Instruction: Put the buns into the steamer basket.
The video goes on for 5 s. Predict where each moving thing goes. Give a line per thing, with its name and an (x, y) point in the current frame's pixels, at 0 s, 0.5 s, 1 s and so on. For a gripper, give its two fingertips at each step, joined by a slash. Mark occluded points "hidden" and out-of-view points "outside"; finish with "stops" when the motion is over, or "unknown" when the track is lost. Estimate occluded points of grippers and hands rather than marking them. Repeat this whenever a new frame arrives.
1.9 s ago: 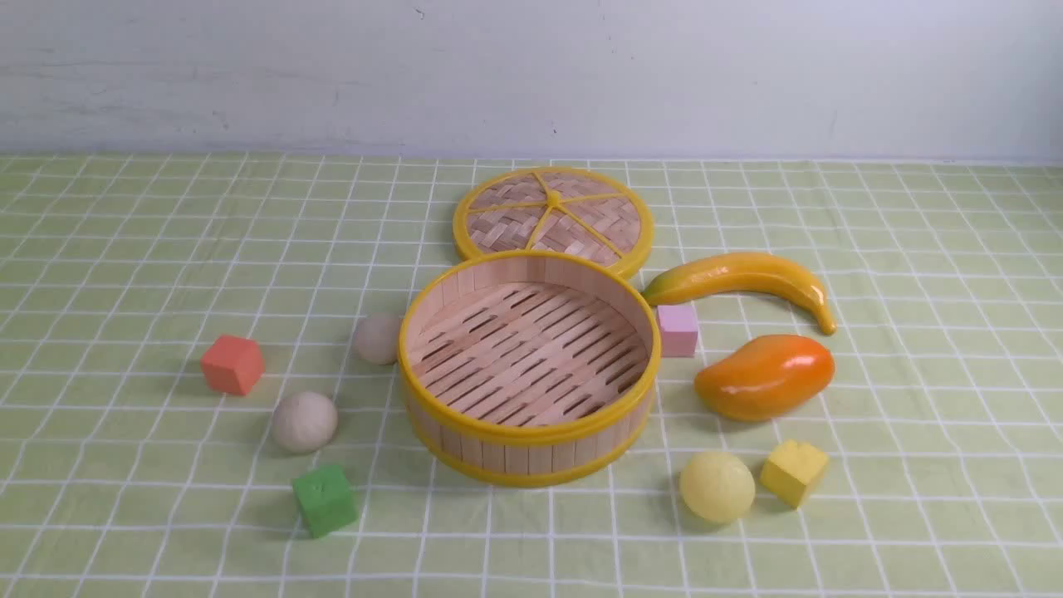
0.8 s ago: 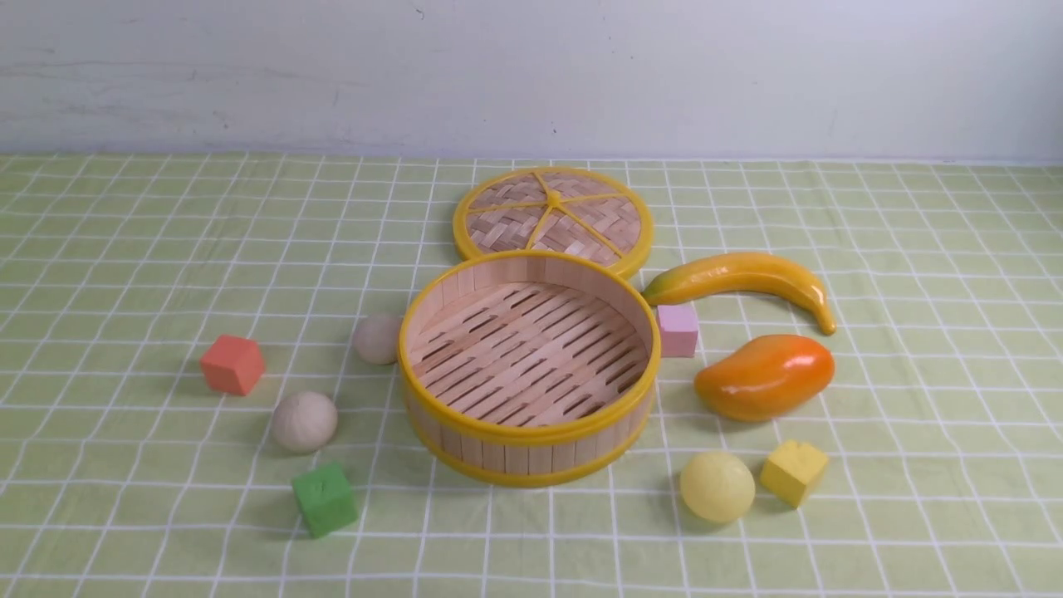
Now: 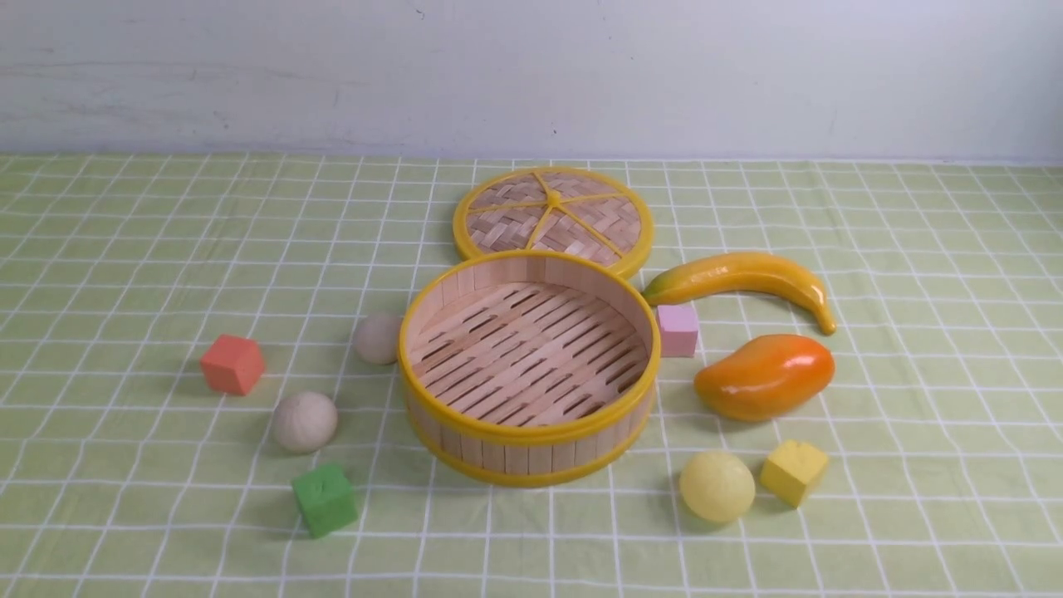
yellow bun: (716, 487) (716, 487) (716, 487) (716, 487) (716, 487) (717, 490) (719, 494) (723, 488) (733, 402) (596, 307) (597, 332)
robot's right gripper: outside outside outside (935, 344)/(973, 348) (727, 478)/(766, 460) (699, 480)/(740, 464) (712, 497)/(728, 490) (726, 485)/(729, 484) (736, 393)/(739, 392) (605, 299)/(608, 299) (601, 326)/(606, 325)

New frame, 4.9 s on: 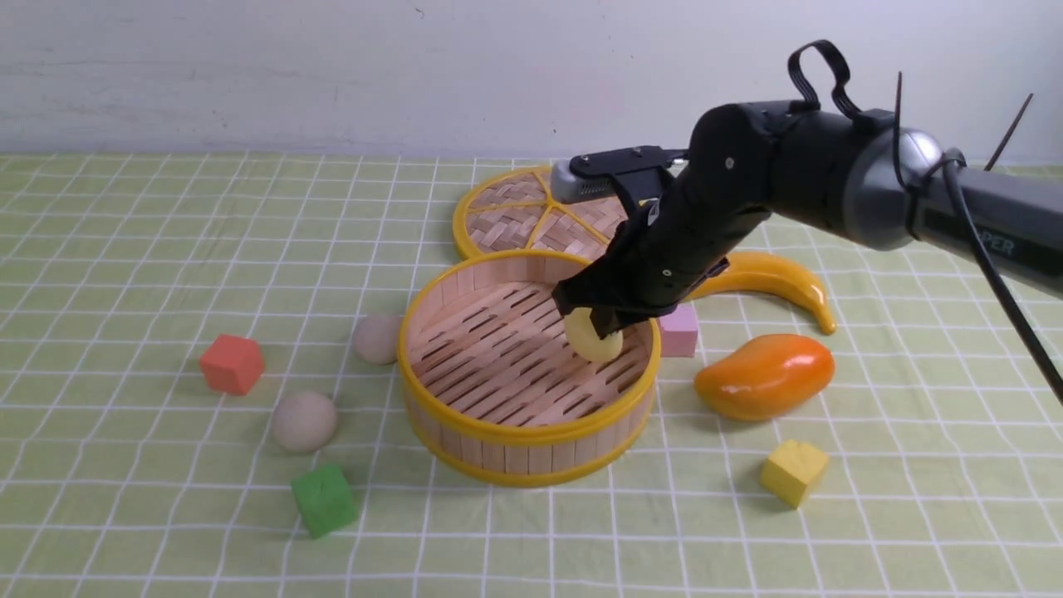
yellow bun: (595, 329) (604, 344) stops
robot's right gripper: (599, 324)/(602, 323) (601, 340)/(623, 333) (621, 299)/(666, 286) (878, 119)/(882, 118) outside outside outside outside outside outside outside

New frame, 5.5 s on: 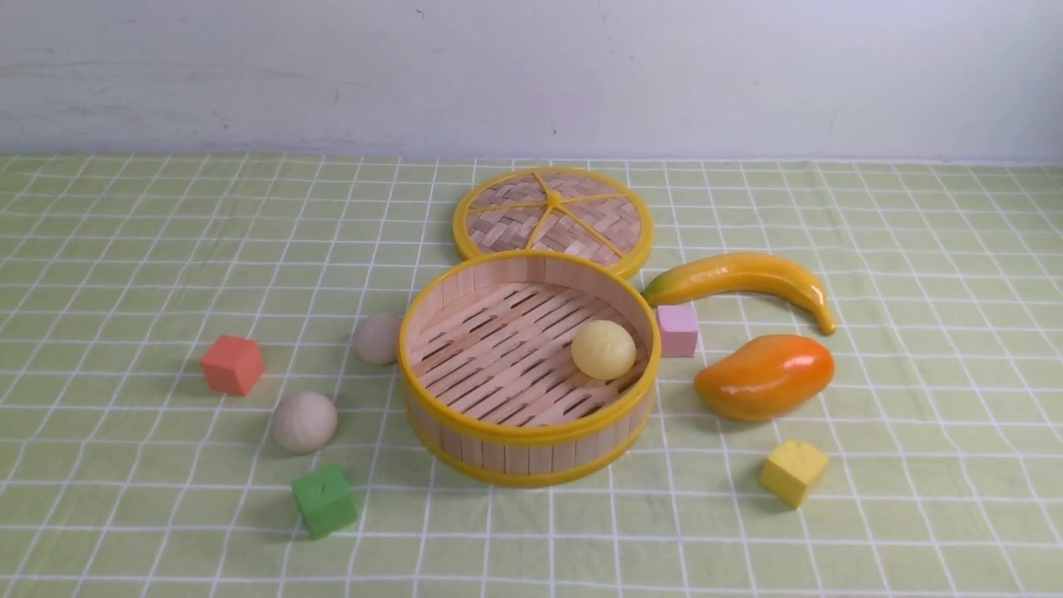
robot's left gripper: outside outside outside outside outside outside outside (78, 377)/(118, 353) (237, 381)/(279, 365) (298, 400)/(342, 400) (282, 378)/(327, 377)

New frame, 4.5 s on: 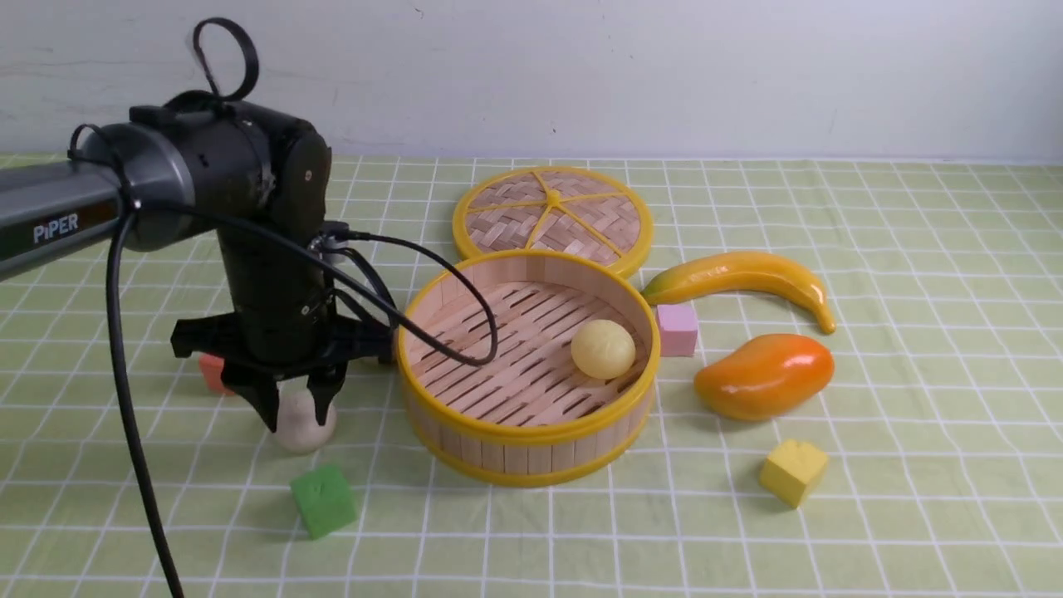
white bun: (304, 422) (304, 422) (303, 423) (299, 424) (274, 369) (359, 319) (484, 350) (523, 383) (519, 385) stops
robot's left gripper: (298, 400)/(342, 400) (282, 378)/(327, 377) (293, 391)/(335, 382) (310, 405)/(314, 404) (277, 354)/(277, 354) (351, 272)/(351, 271) (545, 339)/(547, 339) (504, 365)/(533, 360) (437, 239)/(506, 230) (309, 256)/(361, 233) (366, 323)/(402, 304)

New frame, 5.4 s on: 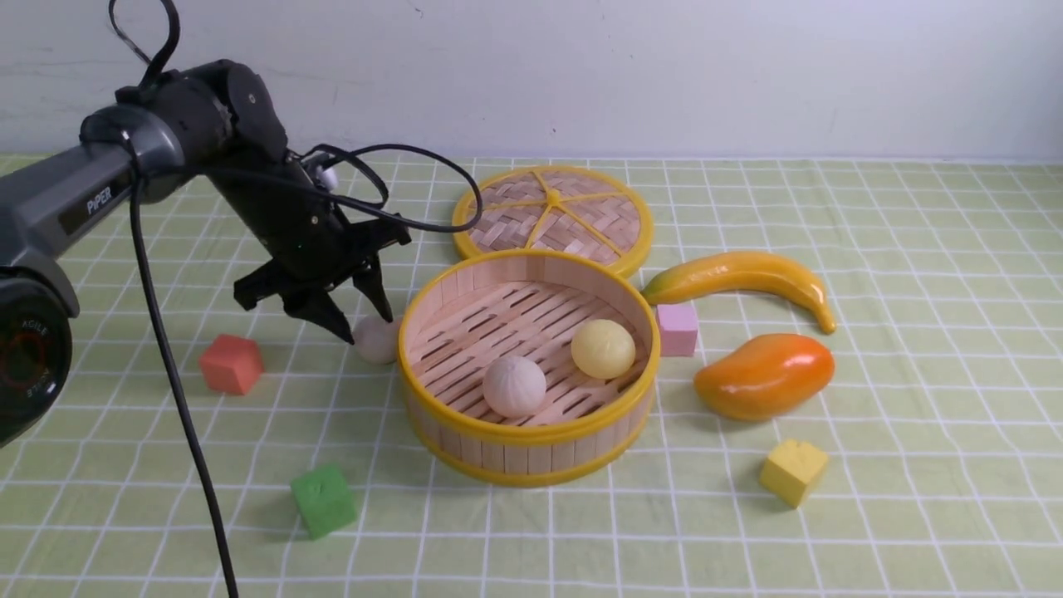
white bun: (379, 339) (379, 339) (379, 339) (378, 338) (375, 309) (419, 269) (486, 280) (480, 304) (475, 322) stops
robot's left gripper: (362, 318)/(398, 300) (363, 277)/(404, 272) (378, 300)/(418, 293) (389, 315)/(411, 312) (393, 298)/(393, 298) (398, 211)/(398, 211) (497, 284)/(499, 284) (465, 273)/(513, 264) (359, 41)/(432, 12) outside outside

